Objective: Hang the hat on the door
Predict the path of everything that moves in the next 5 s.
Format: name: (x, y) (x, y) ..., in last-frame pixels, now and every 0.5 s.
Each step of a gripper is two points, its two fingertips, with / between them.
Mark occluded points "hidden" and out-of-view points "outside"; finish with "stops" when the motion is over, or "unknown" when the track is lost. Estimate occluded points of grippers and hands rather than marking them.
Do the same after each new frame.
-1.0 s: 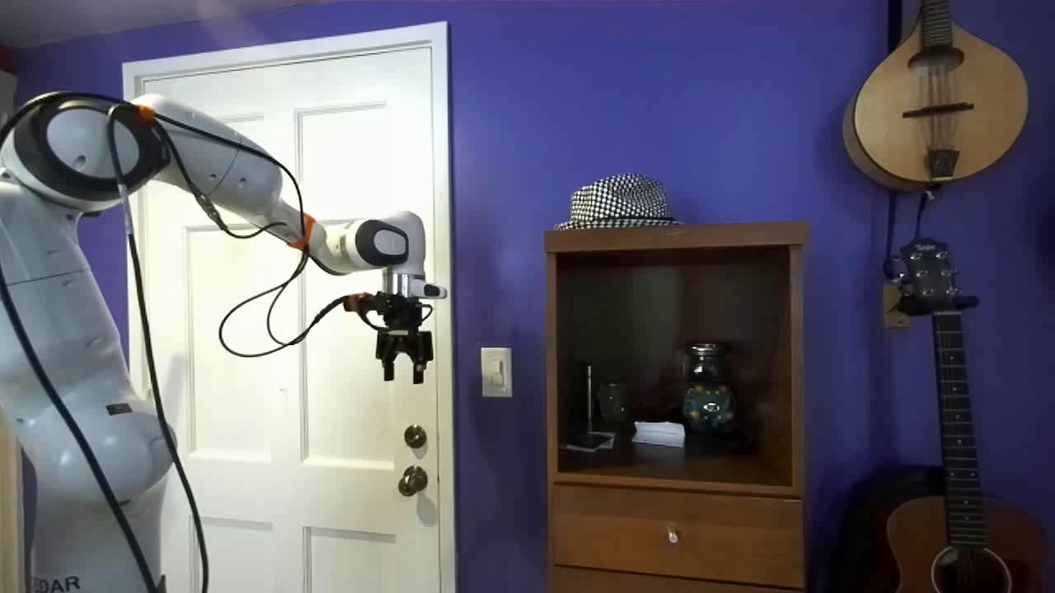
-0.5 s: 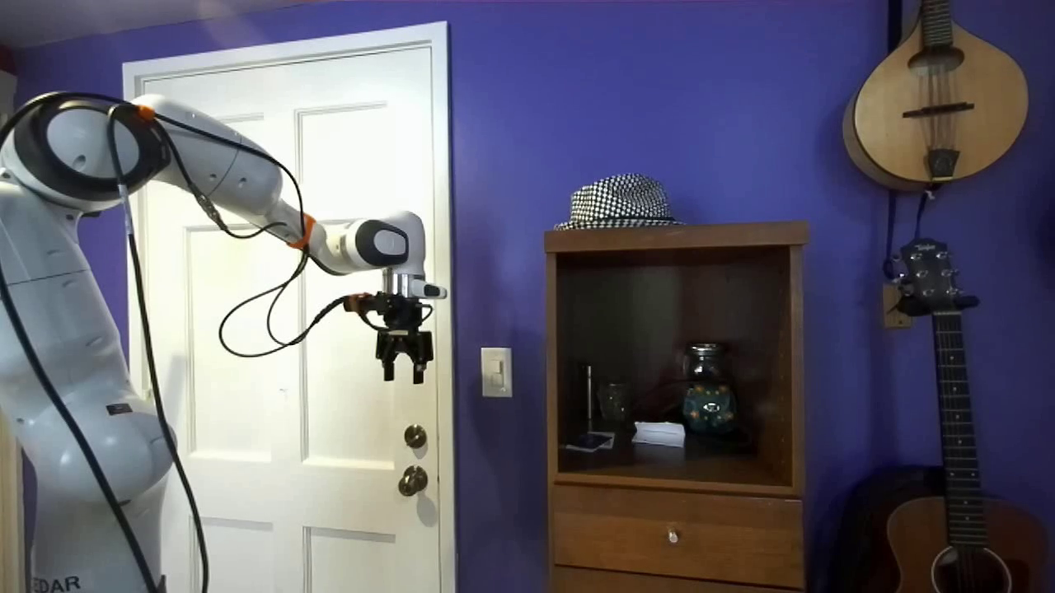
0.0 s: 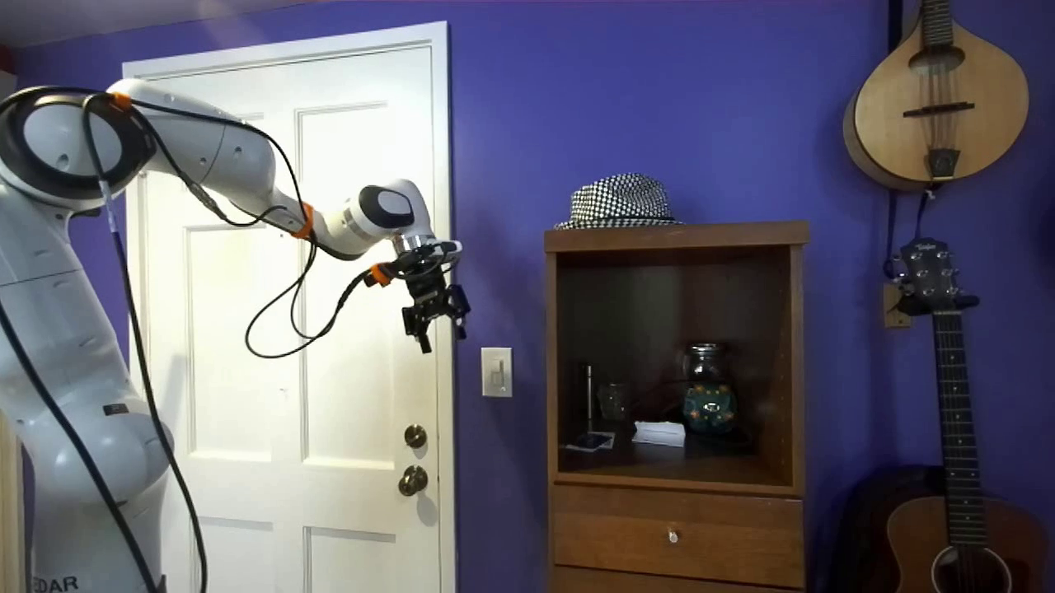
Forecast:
black and white checkered hat: (618, 203) (618, 203) (618, 203) (618, 203) (618, 203) (618, 203) (618, 203) (617, 203) (604, 204) (560, 213) (507, 240)
gripper: (464, 338)/(432, 351) (493, 278)/(462, 302) (511, 258)/(483, 287) (548, 175)/(527, 213) (574, 161)/(551, 196) (584, 175)/(557, 201) (583, 189)/(563, 205) (583, 202)/(578, 205) (572, 201)/(571, 202) (527, 202)/(526, 203) (476, 217)/(475, 218)

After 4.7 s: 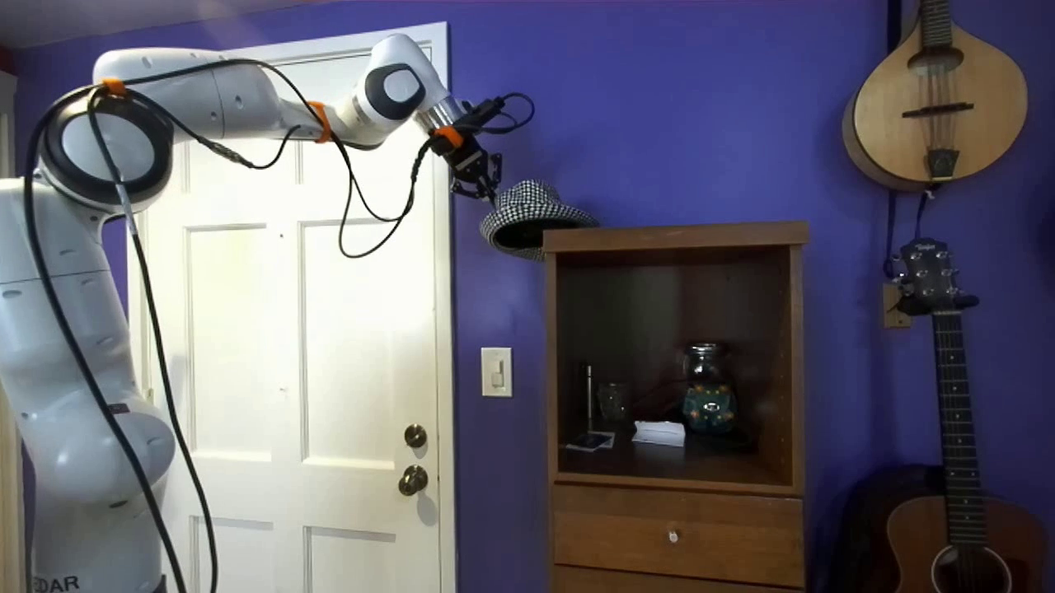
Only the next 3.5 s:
black and white checkered hat: (534, 221) (483, 258) (468, 263) (456, 266) (414, 270) (388, 276) (366, 285) (326, 298)
gripper: (501, 207)/(500, 208) (464, 224)/(463, 225) (464, 225)/(463, 226) (442, 233)/(441, 234) (393, 236)/(393, 236) (375, 238)/(374, 238) (359, 250)/(359, 250) (308, 263)/(308, 263)

